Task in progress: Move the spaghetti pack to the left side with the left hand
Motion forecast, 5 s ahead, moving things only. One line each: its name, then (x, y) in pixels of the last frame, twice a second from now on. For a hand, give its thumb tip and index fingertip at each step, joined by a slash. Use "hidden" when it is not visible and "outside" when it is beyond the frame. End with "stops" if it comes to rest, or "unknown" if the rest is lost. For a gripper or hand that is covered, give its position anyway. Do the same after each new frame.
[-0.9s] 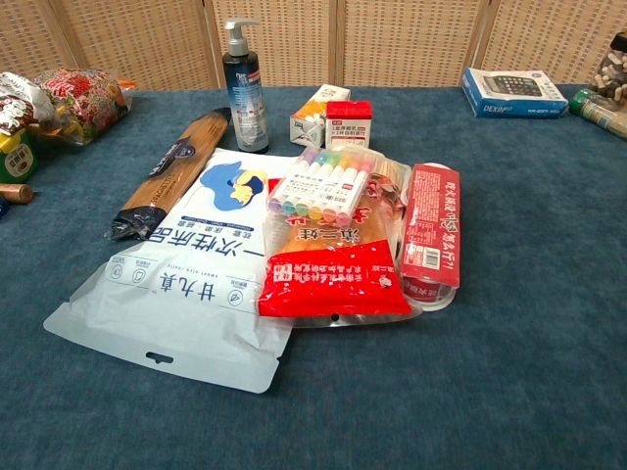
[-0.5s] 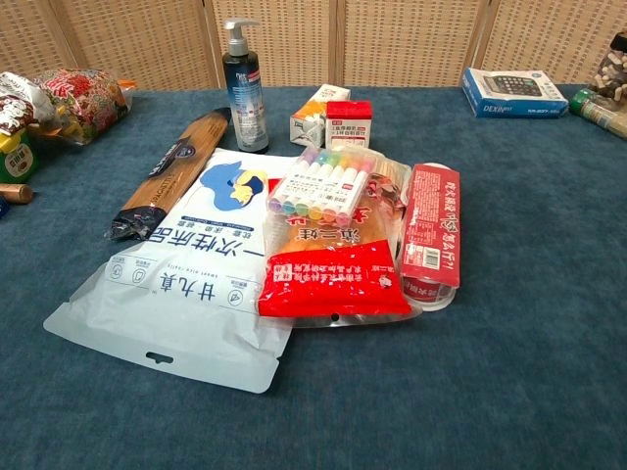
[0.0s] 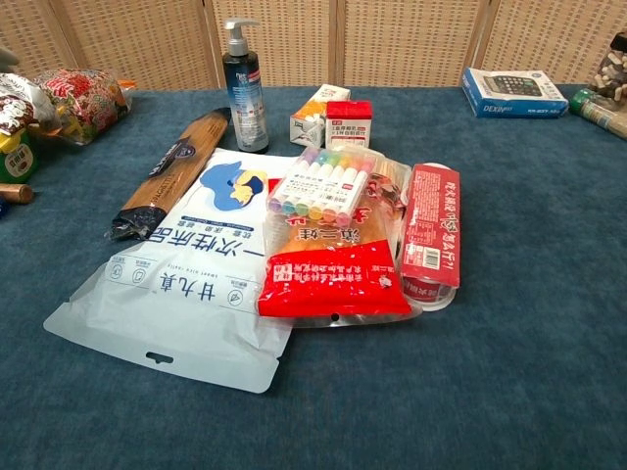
spaghetti pack: (173, 172) (173, 172) (173, 172) (173, 172) (173, 172) (173, 172) (173, 172) (168, 174) (98, 209) (92, 215) (92, 215)
left robot hand: (0, 132)/(19, 62) (84, 152)/(122, 81) (148, 174)/(197, 107) (153, 194)/(202, 141) (87, 215)/(151, 159) (108, 173)/(174, 106) (165, 190)/(221, 130) (145, 199)/(194, 157) (48, 240)/(122, 187) (47, 196)/(136, 140) (0, 181)/(94, 138)

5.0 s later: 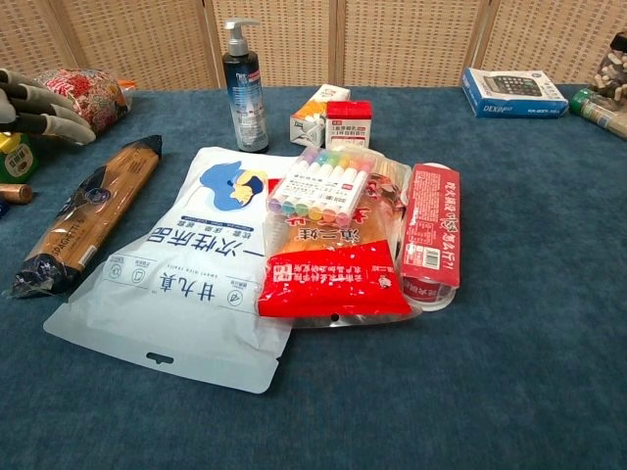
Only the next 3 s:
spaghetti pack: (92, 215) (92, 215) (92, 215) (92, 215) (87, 213) (73, 176) (57, 117)
left robot hand: (0, 181)/(94, 138) (0, 220)/(80, 183) (25, 237)/(133, 200) (41, 246)/(152, 216) (46, 244)/(108, 225) (29, 190)/(81, 174) (8, 102)/(46, 97)

